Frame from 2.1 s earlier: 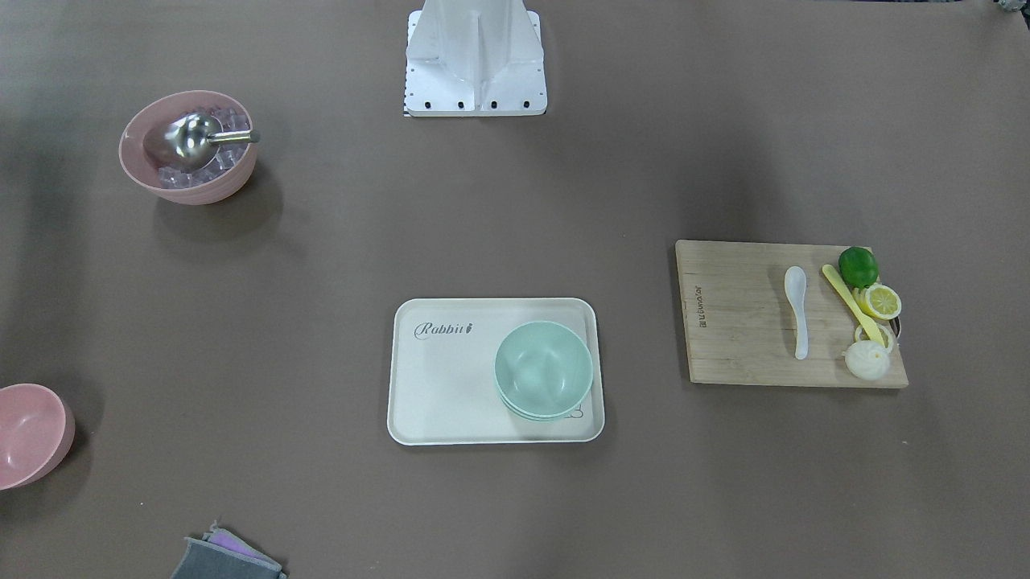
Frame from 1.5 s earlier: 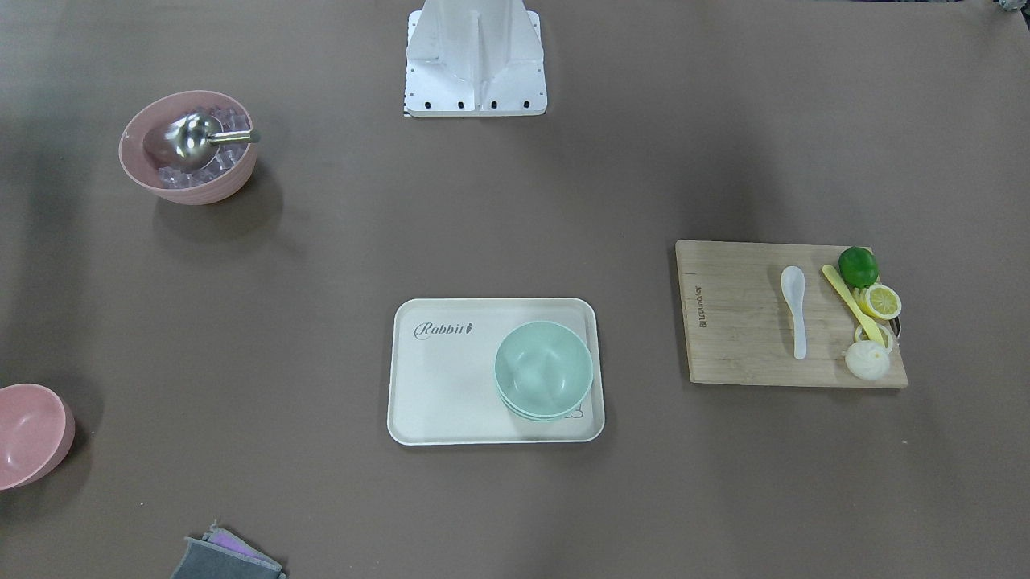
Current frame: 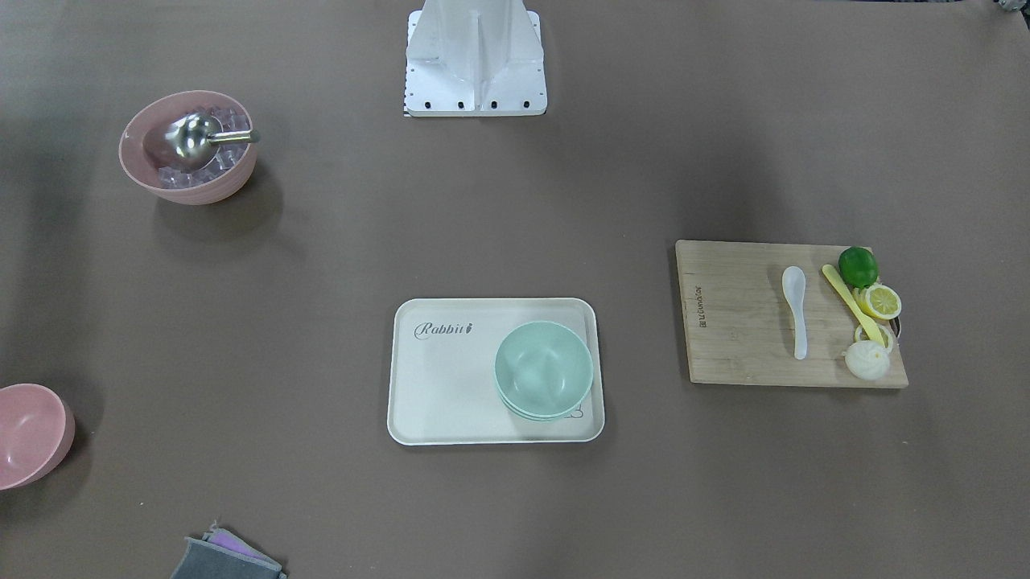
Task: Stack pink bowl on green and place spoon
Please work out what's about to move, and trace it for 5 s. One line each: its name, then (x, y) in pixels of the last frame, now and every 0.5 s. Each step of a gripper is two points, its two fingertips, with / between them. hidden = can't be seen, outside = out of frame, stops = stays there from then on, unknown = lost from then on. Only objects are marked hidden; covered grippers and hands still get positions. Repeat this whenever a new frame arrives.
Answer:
empty pink bowl: (18, 436) (18, 436) (18, 436) (18, 436) (18, 436) (18, 436) (18, 436) (18, 436) (28, 436) (44, 437) (61, 437)
robot's left gripper: outside outside outside outside outside outside outside outside outside/(977, 320) (983, 344)/(925, 329) (915, 349)/(859, 335)
robot's right gripper: outside outside outside outside outside outside outside outside (7, 417)/outside (8, 428)/outside (18, 435)/(16, 435)

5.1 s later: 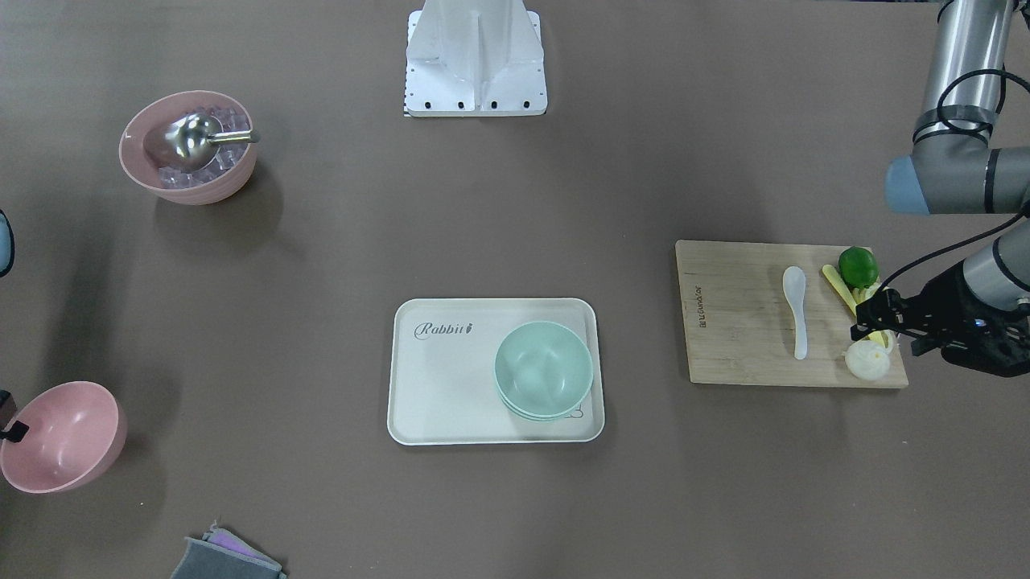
empty pink bowl: (63, 437) (76, 442) (89, 445) (96, 445) (104, 444) (109, 443) (115, 440) (209, 420) (338, 393) (430, 372) (488, 358)
white spoon: (795, 307) (795, 307) (795, 307) (795, 307) (795, 307) (795, 307) (795, 304) (798, 303) (801, 304) (789, 315) (761, 337)
robot's left gripper: (911, 350)/(854, 336) (870, 361)/(812, 349) (860, 348)/(804, 339) (840, 339)/(790, 332) (824, 334)/(778, 328) (808, 331)/(774, 326) (796, 324)/(787, 323) (789, 312)/(781, 310) (802, 322)/(794, 320) (803, 332)/(796, 330) (801, 333)/(800, 333)
robot's right gripper: (22, 436)/(20, 436) (43, 442)/(40, 441) (51, 443)/(49, 443) (63, 442)/(61, 442) (65, 442)/(63, 441) (69, 440)/(67, 440) (74, 438)/(72, 438) (144, 421)/(142, 421) (298, 396)/(296, 397) (416, 374)/(414, 374) (477, 357)/(474, 357)

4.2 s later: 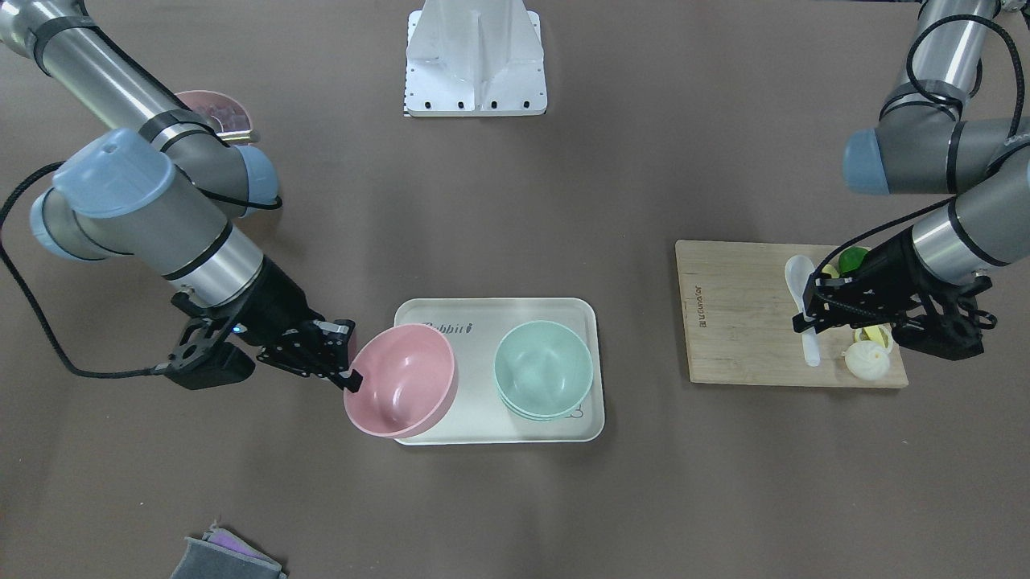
empty pink bowl: (401, 380) (458, 366) (515, 352) (526, 349) (526, 349) (523, 349) stops
white spoon: (803, 304) (775, 326) (747, 348) stops
robot's left gripper: (803, 329)/(795, 327) (800, 332)/(800, 332) (801, 333)/(801, 333) (802, 334)/(801, 334) (794, 339)/(794, 339) (786, 358)/(773, 360) (786, 358)/(756, 368) (759, 346)/(730, 356) (752, 346)/(723, 355) (757, 349)/(729, 358) (760, 355)/(737, 363)
robot's right gripper: (356, 387)/(354, 387) (458, 365)/(455, 365) (481, 354)/(478, 355) stops

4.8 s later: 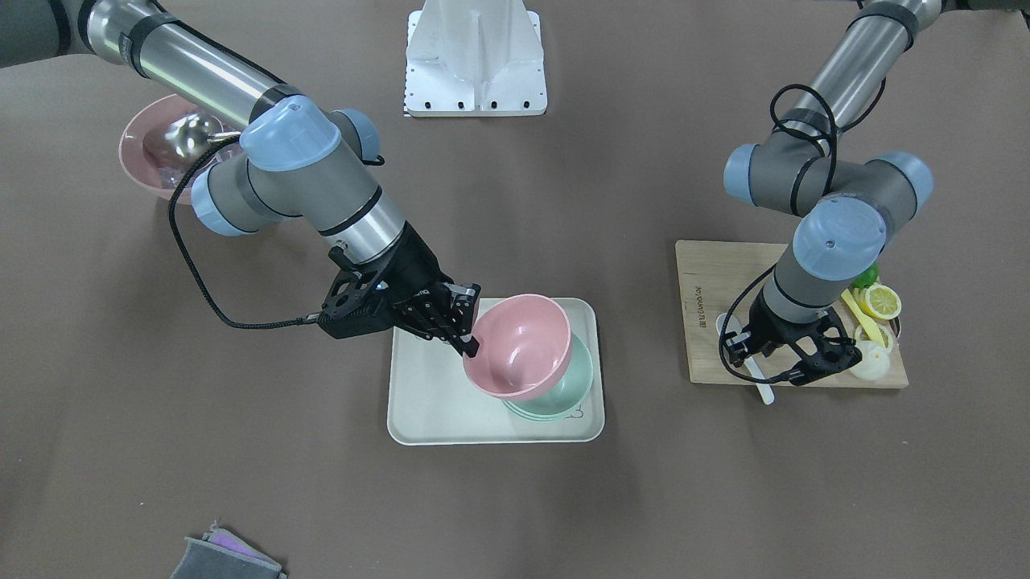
empty pink bowl: (517, 347) (514, 345) (511, 343) (512, 342) (523, 346) (534, 350) (540, 355) (542, 360) stops
white spoon: (742, 352) (752, 355) (762, 358) (770, 359) (772, 356) (773, 352) (753, 353) (713, 358) (673, 363) (631, 364) (587, 361)
robot's left gripper: (761, 352)/(734, 361) (759, 357)/(738, 365) (766, 365)/(755, 370) (777, 364)/(765, 368) (776, 357)/(764, 360) (778, 357)/(766, 361) (779, 357)/(767, 361) (776, 357)/(764, 361) (700, 361)/(687, 363) (623, 376)/(609, 375) (551, 356)/(538, 354)
robot's right gripper: (474, 352)/(472, 352) (474, 351)/(472, 351) (471, 350)/(468, 350) (469, 344)/(466, 344) (481, 340)/(479, 341) (491, 356)/(489, 357) (498, 357)/(494, 358) (513, 350)/(472, 357) (449, 364)/(393, 373) (365, 379)/(309, 391) (340, 382)/(283, 396)

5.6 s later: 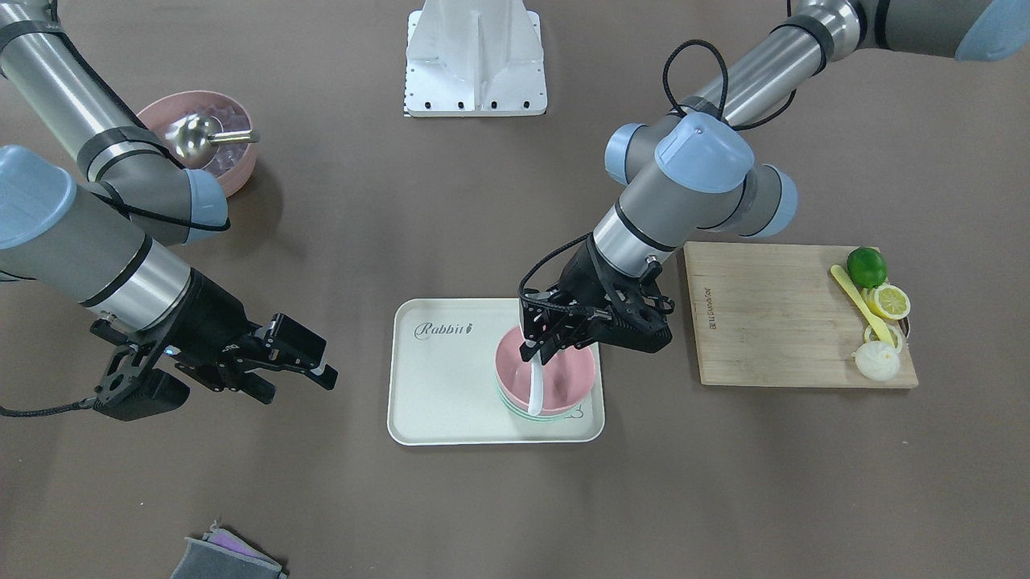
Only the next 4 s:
white spoon: (534, 357) (539, 375) (542, 386) stops
robot's left gripper: (537, 361)/(524, 358) (560, 378)/(531, 373) (625, 388)/(564, 379) (776, 371)/(720, 365) (1016, 334)/(945, 316) outside/(981, 284) outside/(997, 287) outside outside
robot's right gripper: (333, 382)/(276, 397) (328, 384)/(271, 399) (295, 386)/(237, 403) (131, 385)/(71, 406) (6, 353)/outside outside outside outside outside

